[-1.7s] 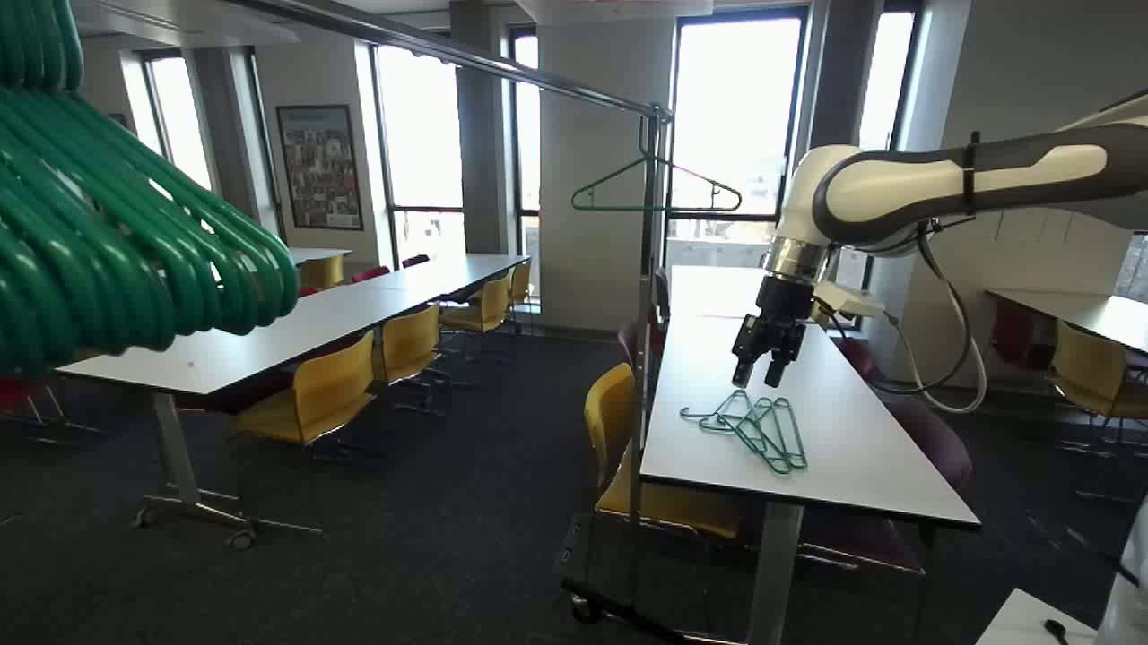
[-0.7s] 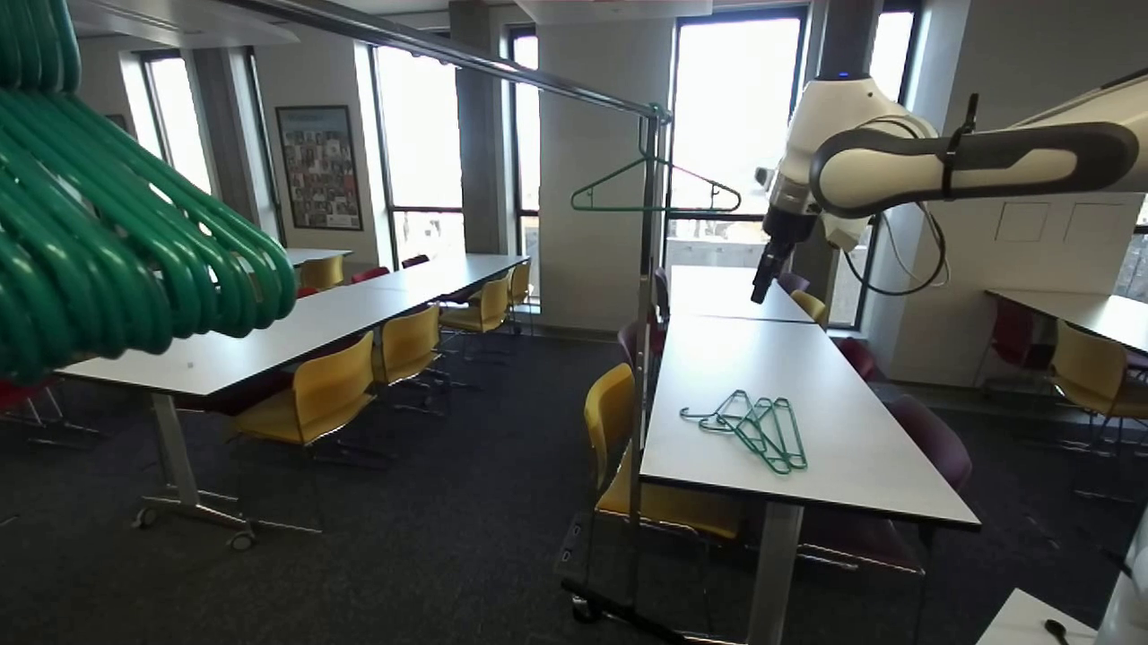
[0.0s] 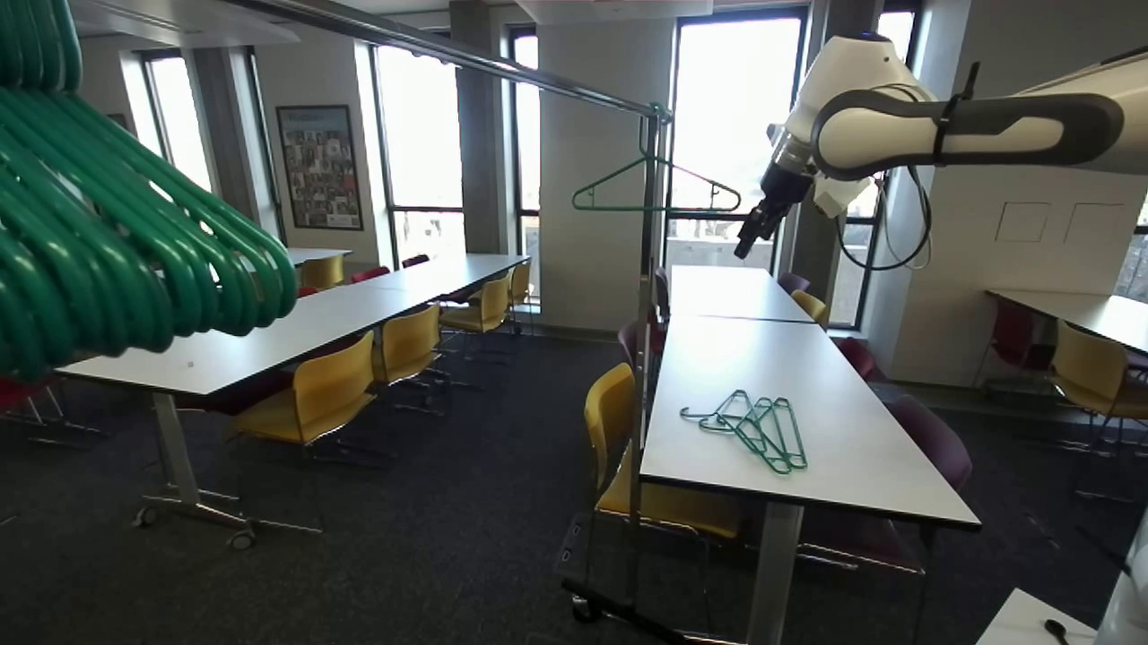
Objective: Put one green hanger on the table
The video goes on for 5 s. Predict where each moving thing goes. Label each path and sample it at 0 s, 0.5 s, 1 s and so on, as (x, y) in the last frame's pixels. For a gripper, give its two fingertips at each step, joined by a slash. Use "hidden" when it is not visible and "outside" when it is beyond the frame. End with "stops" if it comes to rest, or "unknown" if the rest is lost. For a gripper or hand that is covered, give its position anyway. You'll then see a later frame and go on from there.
green plastic hanger: (657, 177) (657, 177) (657, 177) (657, 177) (657, 177) (656, 178) (657, 174) (661, 166) (660, 170) (641, 182) (630, 217)
gripper: (762, 238)/(739, 256) (749, 219)/(725, 236) (762, 194)/(730, 208) (745, 197)/(713, 200) (720, 192)/(693, 189) (710, 197)/(693, 195) (707, 199)/(704, 199) (719, 172)/(717, 172) (718, 177)/(715, 178) (694, 191)/(692, 192) (683, 211)/(682, 213)

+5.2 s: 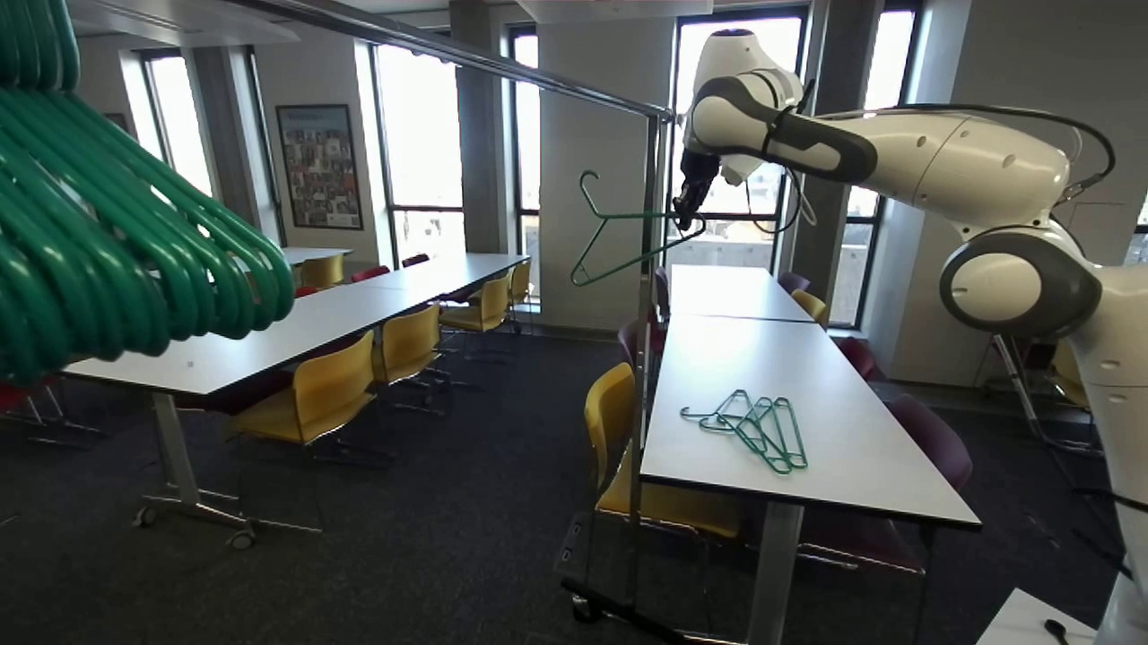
green plastic hanger: (628, 233) (668, 267) (707, 301) (767, 336) (825, 340) (835, 323) (790, 308) (773, 283) (770, 280) (755, 315) (742, 369)
gripper: (685, 227)/(684, 229) (718, 251)/(717, 253) (759, 251)/(758, 253) (831, 297)/(830, 298) (891, 297)/(891, 300) (881, 293)/(881, 296) (828, 282)/(829, 285) (806, 272)/(807, 275) (805, 275)/(805, 277) (789, 297)/(789, 300) (769, 360)/(770, 362)

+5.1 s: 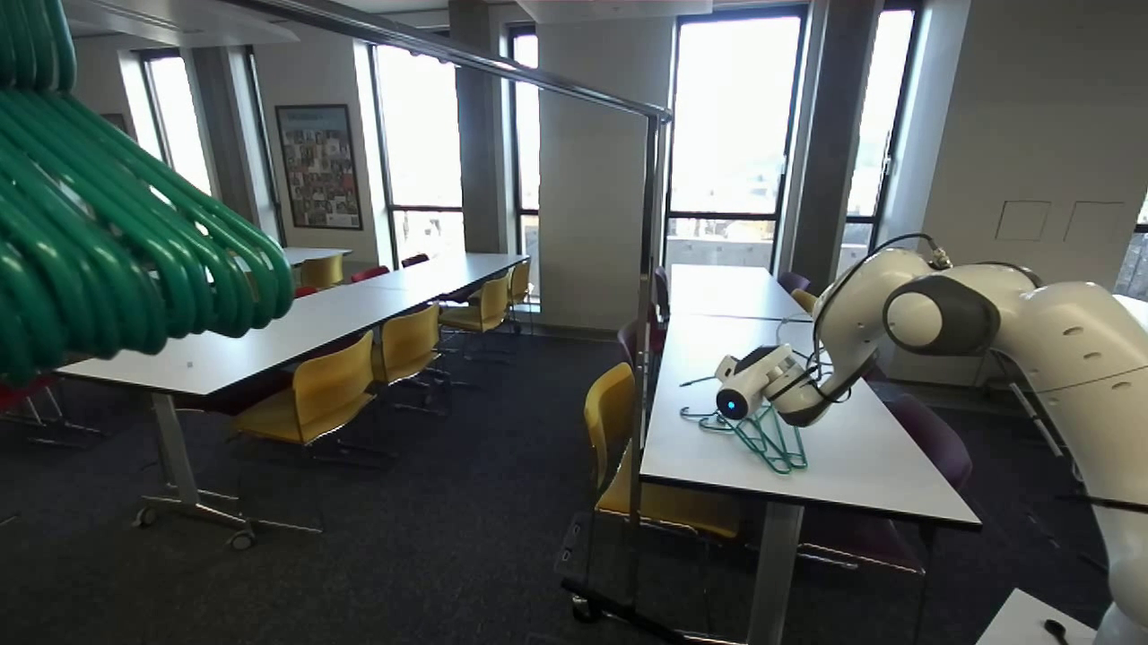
green plastic hanger: (741, 376) (746, 398) (741, 408) (740, 410) stops
gripper: (768, 364)/(769, 366) (775, 387)/(776, 389) (773, 404)/(774, 409) (751, 410)/(757, 433) (762, 400)/(770, 430) (775, 423)/(787, 450) (754, 445)/(770, 471) (748, 445)/(766, 471) (708, 481)/(723, 506) (714, 464)/(722, 492) (749, 466)/(761, 495)

